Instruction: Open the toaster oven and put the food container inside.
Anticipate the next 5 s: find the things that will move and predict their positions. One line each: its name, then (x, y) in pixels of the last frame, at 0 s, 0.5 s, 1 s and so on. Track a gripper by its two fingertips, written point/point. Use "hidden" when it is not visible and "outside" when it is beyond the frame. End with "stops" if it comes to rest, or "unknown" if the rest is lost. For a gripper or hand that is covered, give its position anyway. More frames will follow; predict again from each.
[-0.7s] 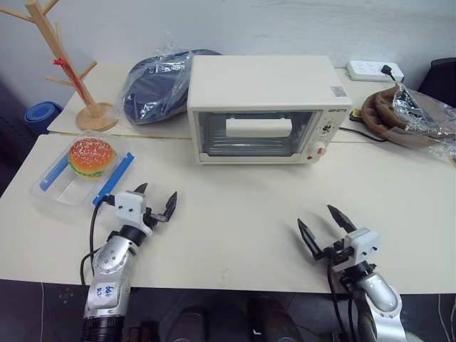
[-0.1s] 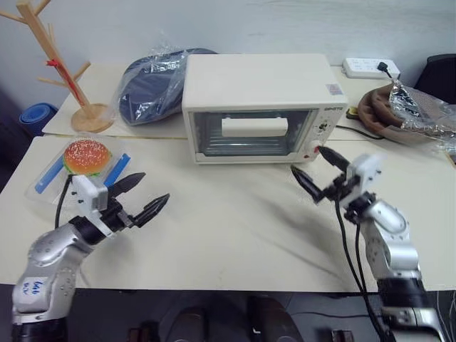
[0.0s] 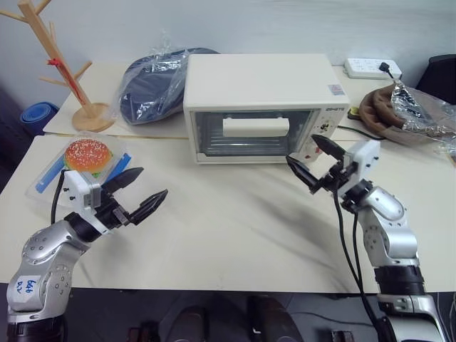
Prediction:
glass toaster oven door with white handle: (252, 133) (253, 147) (253, 158) (251, 172) (250, 185) stops
clear food container with blue clips: (80, 172) (77, 173) (76, 174) (76, 174) (77, 175) (81, 173) (83, 173) (77, 175) (89, 184) (146, 184) (218, 174)
toy hamburger: (88, 158) (85, 159) (83, 160) (85, 160) (86, 160) (89, 158) (91, 157) (87, 158) (82, 182) (124, 187) (190, 172)
left gripper: (143, 168)/(168, 190) (151, 152)/(166, 165) (167, 140)/(172, 145) (183, 166)/(187, 170) (200, 192)/(201, 195) (82, 219)/(105, 218) (25, 209)/(43, 207) (44, 189)/(47, 192) (49, 189)/(51, 195) (102, 172)/(101, 181) (177, 151)/(174, 162)
right gripper: (286, 156)/(311, 135) (272, 181)/(293, 154) (261, 201)/(278, 168) (282, 203)/(302, 171) (304, 204)/(326, 173) (279, 207)/(291, 169) (268, 223)/(275, 181) (272, 230)/(281, 190) (278, 233)/(287, 194) (287, 240)/(298, 203) (296, 247)/(311, 212)

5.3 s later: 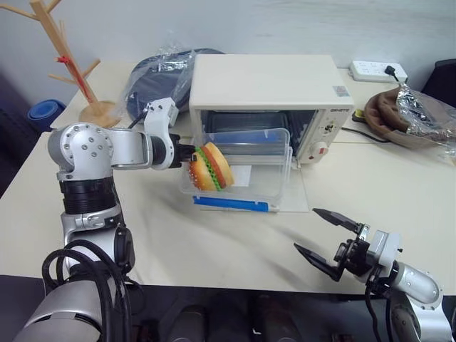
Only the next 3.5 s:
clear food container with blue clips: (237, 170) (238, 182) (245, 182) (256, 165) (253, 145) (252, 130) stops
toy hamburger: (210, 167) (215, 175) (222, 174) (237, 155) (237, 139) (236, 127) stops
left gripper: (196, 148)/(196, 157) (209, 137)/(210, 143) (167, 191)/(171, 198) (219, 187)/(220, 189) (219, 167)/(220, 169) (214, 155)/(215, 158) (194, 169)/(197, 178) (161, 180)/(172, 214)
right gripper: (294, 244)/(312, 209) (291, 225)/(313, 193) (271, 241)/(272, 234) (271, 192)/(272, 190) (271, 167)/(272, 164) (268, 152)/(270, 149) (280, 165)/(282, 162) (323, 187)/(325, 185)

